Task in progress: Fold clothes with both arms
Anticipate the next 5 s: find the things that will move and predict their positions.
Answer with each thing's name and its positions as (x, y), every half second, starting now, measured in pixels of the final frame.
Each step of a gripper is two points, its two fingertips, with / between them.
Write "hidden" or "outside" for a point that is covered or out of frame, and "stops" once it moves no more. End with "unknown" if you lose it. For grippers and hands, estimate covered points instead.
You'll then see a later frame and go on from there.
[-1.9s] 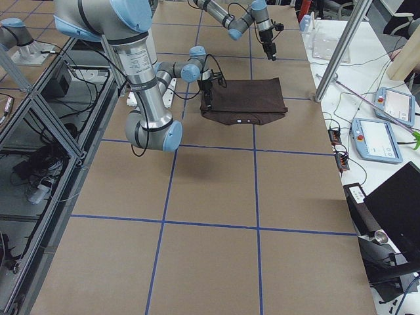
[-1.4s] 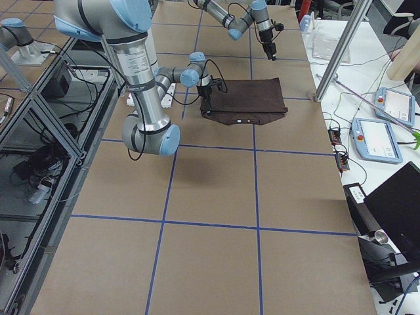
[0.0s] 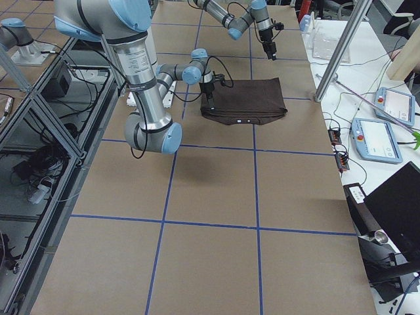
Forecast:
robot's left gripper: (270, 60)/(274, 61) (270, 59)/(274, 60) (270, 59)/(274, 60) (270, 58)/(274, 59) (270, 58)/(274, 59) (270, 58)/(274, 59) (269, 58)/(274, 59) (269, 58)/(273, 59) (262, 60)/(266, 60) (224, 69)/(229, 70) (206, 77)/(211, 79)
robot's right gripper: (211, 104)/(213, 112) (211, 108)/(213, 115) (208, 114)/(211, 122) (207, 107)/(207, 116) (209, 103)/(201, 113) (210, 108)/(202, 116) (211, 111)/(205, 116) (209, 112)/(209, 113) (209, 110)/(208, 111) (206, 107)/(205, 108) (205, 107)/(205, 107)

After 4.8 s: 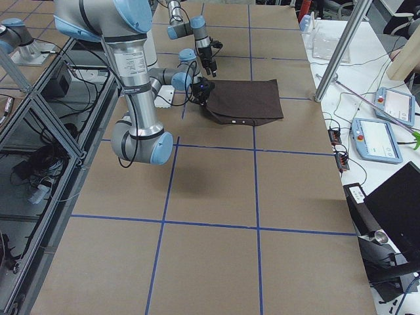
dark brown T-shirt: (241, 102) (241, 102) (240, 102) (238, 101) (233, 99) (229, 97) (231, 96) (234, 97) (237, 99) (239, 99) (240, 98)
robot's left gripper: (210, 75)/(215, 77) (202, 78)/(207, 81) (198, 81)/(202, 83) (199, 82)/(199, 83) (196, 78)/(196, 78) (189, 62)/(190, 62) (209, 55)/(209, 56) (231, 60)/(231, 60) (248, 69)/(248, 69) (264, 65)/(268, 68) (265, 50)/(267, 54)
robot's right gripper: (205, 107)/(205, 107) (205, 107)/(204, 107) (205, 107)/(204, 107) (205, 106)/(204, 107) (204, 104)/(203, 104) (195, 91)/(195, 92) (208, 84)/(207, 84) (232, 88)/(231, 89) (246, 95)/(245, 96) (273, 92)/(268, 100) (278, 102)/(272, 114)

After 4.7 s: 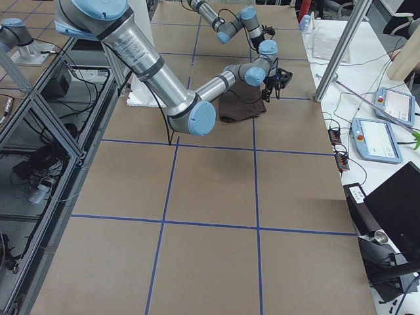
robot's left gripper: (264, 61)/(269, 64) (267, 38)/(267, 43) (272, 5)/(268, 12) outside/(260, 6) (259, 2)/(256, 8) (257, 3)/(254, 8) stops
robot's right gripper: (276, 91)/(268, 102) (283, 116)/(279, 130) (294, 162)/(297, 181) (283, 176)/(287, 197) (279, 177)/(282, 198) (276, 174)/(280, 195) (274, 169)/(278, 189) (273, 168)/(277, 188) stops

